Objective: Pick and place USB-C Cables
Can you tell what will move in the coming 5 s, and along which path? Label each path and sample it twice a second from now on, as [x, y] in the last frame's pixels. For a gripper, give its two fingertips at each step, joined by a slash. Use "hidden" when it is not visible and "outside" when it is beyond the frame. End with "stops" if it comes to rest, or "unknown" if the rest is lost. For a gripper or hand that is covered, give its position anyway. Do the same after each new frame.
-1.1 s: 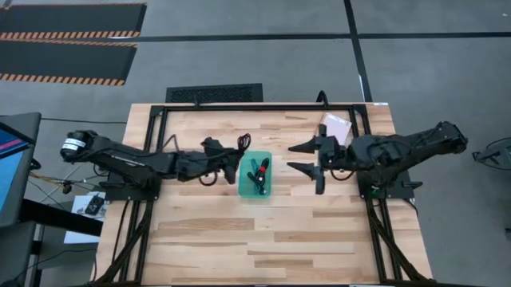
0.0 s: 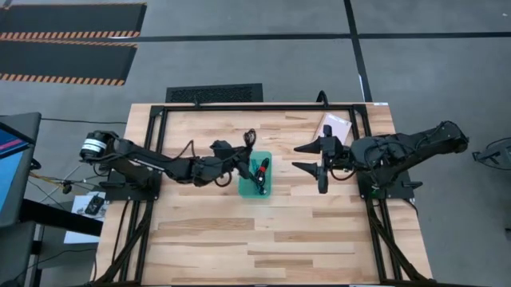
black coiled USB cable: [248, 148] [252, 155] [255, 161] [258, 164] [260, 166] stops
robot's left gripper: [250, 148]/[250, 148] [259, 157]/[260, 158] [257, 159]/[259, 161] [257, 161]/[264, 167] [225, 132]/[228, 139] [168, 132]/[166, 141] [197, 160]/[196, 169] [197, 154]/[198, 161] stops
robot's right gripper: [292, 163]/[294, 150] [291, 165]/[294, 151] [291, 165]/[294, 151] [291, 165]/[294, 151] [334, 137]/[334, 123] [360, 138]/[356, 127] [338, 165]/[333, 155] [328, 171]/[325, 160] [322, 177]/[320, 167] stops

